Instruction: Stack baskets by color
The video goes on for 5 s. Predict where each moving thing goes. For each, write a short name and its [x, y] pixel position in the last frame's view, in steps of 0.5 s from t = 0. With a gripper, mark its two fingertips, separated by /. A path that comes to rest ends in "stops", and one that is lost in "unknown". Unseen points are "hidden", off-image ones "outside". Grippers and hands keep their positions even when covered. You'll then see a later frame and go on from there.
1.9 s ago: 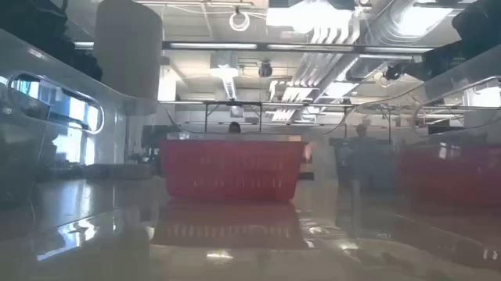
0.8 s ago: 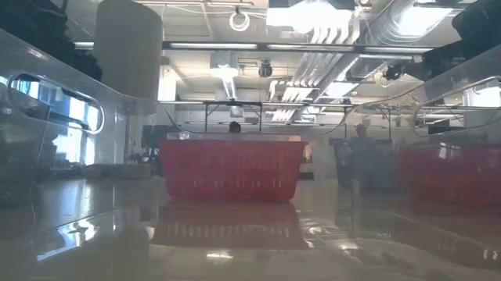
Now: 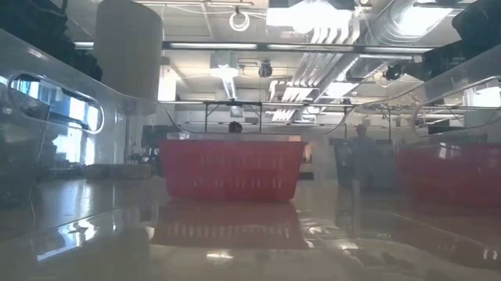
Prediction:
robot's left gripper: [93, 63]/[74, 51] [93, 63]/[74, 51] [93, 63]/[74, 51] [95, 63]/[76, 52] [95, 63]/[77, 52] [91, 49]/[72, 32] [110, 6]/outside [124, 8]/outside [96, 35]/[85, 21] [33, 58]/[13, 42] outside

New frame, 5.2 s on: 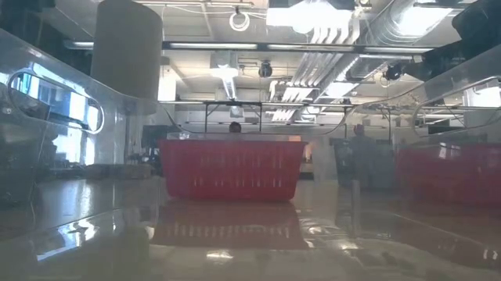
gray plastic basket: [6, 144] [6, 144] [6, 144] [10, 132] [17, 113] [56, 79] [117, 36] [178, 39] [222, 55] [244, 71] [245, 90]
robot's left gripper: outside outside outside outside outside outside [87, 45]/[87, 45] [157, 50]/[157, 50] [200, 54]/[200, 54] [221, 64]/[221, 64] [224, 83]/[224, 83]

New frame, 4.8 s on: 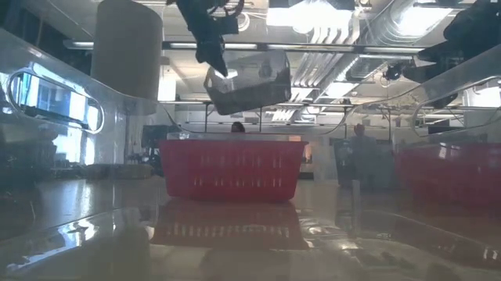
gray plastic basket: [248, 83] [240, 101] [238, 117] [236, 128] [236, 133] [236, 134] [237, 132] [241, 124] [238, 125] [239, 133] [240, 143]
robot's left gripper: [225, 75]/[225, 75] [221, 95]/[221, 95] [221, 110]/[221, 110] [219, 123]/[219, 123] [219, 126]/[219, 126] [220, 125]/[219, 126] [219, 126]/[219, 126] [224, 113]/[224, 113] [220, 114]/[220, 114] [223, 118]/[223, 118] [222, 132]/[222, 132]

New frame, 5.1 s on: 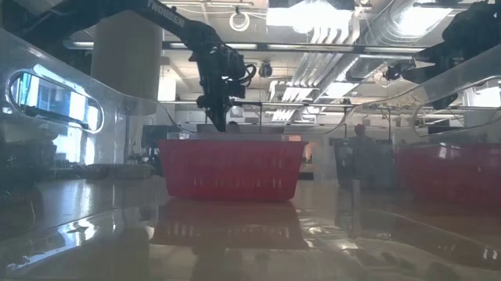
robot's left gripper: [222, 133]/[222, 133] [221, 129]/[220, 131] [230, 98]/[230, 97] [236, 75]/[234, 69] [224, 79]/[221, 72] [212, 83]/[210, 77] [201, 73]/[199, 67] [180, 58]/[177, 53] [170, 65]/[167, 62] stops
robot's right gripper: [415, 58]/[404, 73] [407, 60]/[399, 75] [401, 46]/[395, 61] [408, 13]/[398, 29] outside/[401, 14] outside/[383, 0] [359, 3]/[355, 14] [320, 42]/[319, 52] [274, 72]/[273, 77] [262, 123]/[263, 125] [261, 145]/[261, 146]

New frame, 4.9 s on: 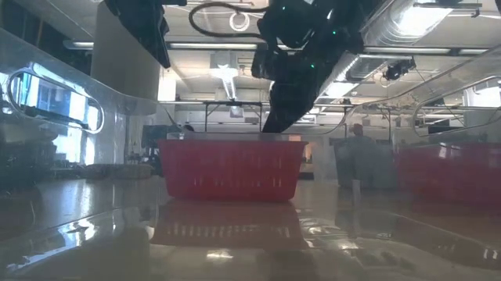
clear plastic basket: [233, 162] [233, 162] [235, 160] [262, 125] [295, 81] [326, 52] [345, 86] [349, 114] [351, 129] [353, 145] [354, 154]
robot's right gripper: [260, 141]/[261, 142] [263, 149]/[263, 150] [267, 151]/[267, 151] [282, 108]/[282, 108] [318, 50]/[318, 50] [354, 62]/[354, 62] [372, 85]/[372, 85] [377, 105]/[377, 105] [380, 121]/[380, 121] [381, 133]/[381, 133] [379, 132]/[377, 132]

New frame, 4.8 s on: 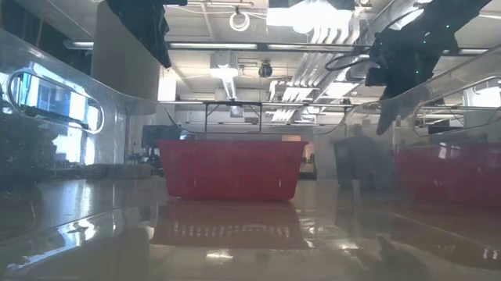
robot's left gripper: [169, 67]/[167, 65] [167, 67]/[165, 64] [167, 66]/[164, 63] [163, 64]/[159, 58] [165, 51]/[160, 42] [168, 52]/[164, 45] [168, 52]/[163, 45] [173, 50]/[168, 44] stops
robot's right gripper: [379, 133]/[379, 133] [373, 117]/[373, 118] [386, 105]/[385, 110] [386, 99]/[386, 104] [394, 87]/[393, 94] [408, 71]/[404, 79] [398, 93]/[396, 97] [374, 123]/[372, 123] [374, 146]/[373, 145] [388, 161]/[386, 159] [393, 172]/[393, 171]

